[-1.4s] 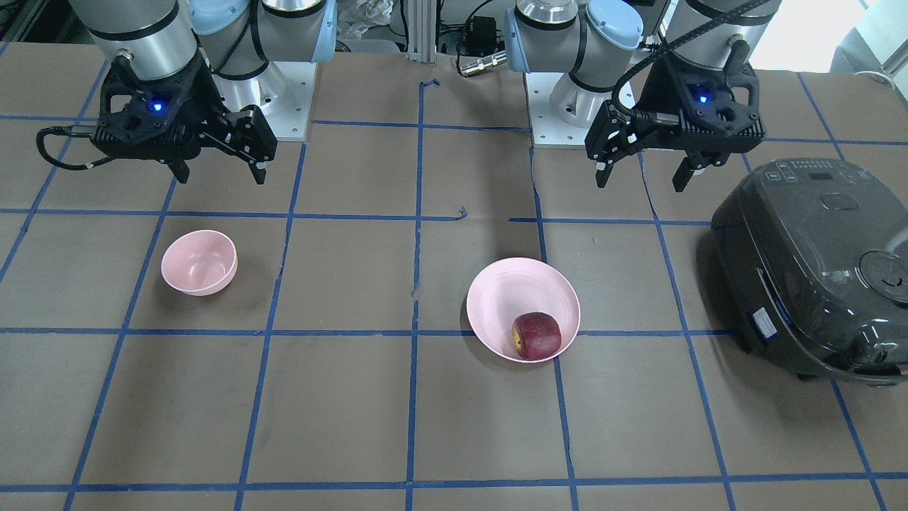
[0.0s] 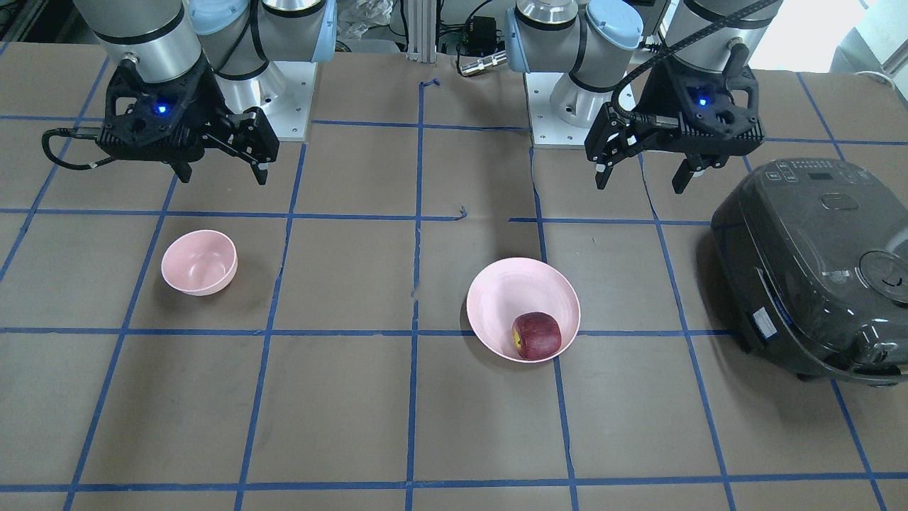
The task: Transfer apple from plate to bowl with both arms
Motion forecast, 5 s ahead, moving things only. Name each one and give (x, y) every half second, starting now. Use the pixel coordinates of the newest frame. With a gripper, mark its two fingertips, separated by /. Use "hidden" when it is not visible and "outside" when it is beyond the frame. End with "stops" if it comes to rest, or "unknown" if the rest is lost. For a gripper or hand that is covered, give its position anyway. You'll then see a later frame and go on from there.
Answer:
small pink bowl: (199, 263) (199, 263) (199, 263) (199, 263) (199, 263) (199, 263) (199, 263) (199, 263) (199, 260) (200, 254) (255, 252)
robot's left gripper: (672, 189)/(602, 186) (672, 189)/(602, 186) (672, 189)/(602, 186) (672, 190)/(602, 187) (672, 191)/(602, 188) (670, 196)/(600, 193) (653, 234)/(586, 231) (601, 286)/(539, 287) (572, 318)/(516, 321) (567, 320)/(514, 327) (565, 325)/(515, 334)
robot's right gripper: (262, 180)/(192, 178) (260, 180)/(191, 178) (255, 181)/(186, 178) (253, 184)/(183, 181) (232, 207)/(164, 202) (169, 242)/(109, 237) (183, 258)/(131, 255) (192, 268)/(145, 266) (182, 267)/(171, 267) (176, 257)/(174, 257) (212, 252)/(210, 252)

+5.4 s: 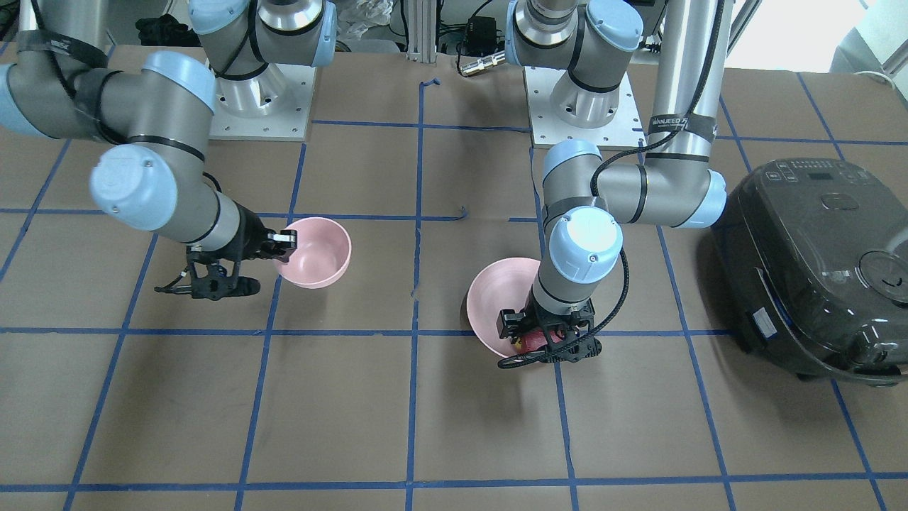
dark red apple: (536, 335) (536, 332) (536, 329) (505, 316) (442, 292) (380, 267) (366, 266) stops
small pink bowl: (314, 251) (334, 256) (354, 261) (365, 264) stops
robot's left gripper: (559, 332)/(513, 339) (556, 334)/(517, 340) (559, 329)/(519, 334) (531, 312)/(489, 316) (458, 283)/(416, 287) (400, 265)/(359, 270) (384, 259)/(345, 265) (389, 258)/(345, 265) (425, 260)/(373, 264) (526, 264)/(470, 267) (603, 243)/(539, 247)
robot's right gripper: (285, 255)/(282, 255) (335, 260)/(333, 260) (341, 262)/(335, 262) (341, 264)/(303, 266) (270, 259)/(211, 255) (220, 223)/(152, 213) (218, 201)/(148, 191) (223, 199)/(153, 190) (236, 196)/(166, 189) stops

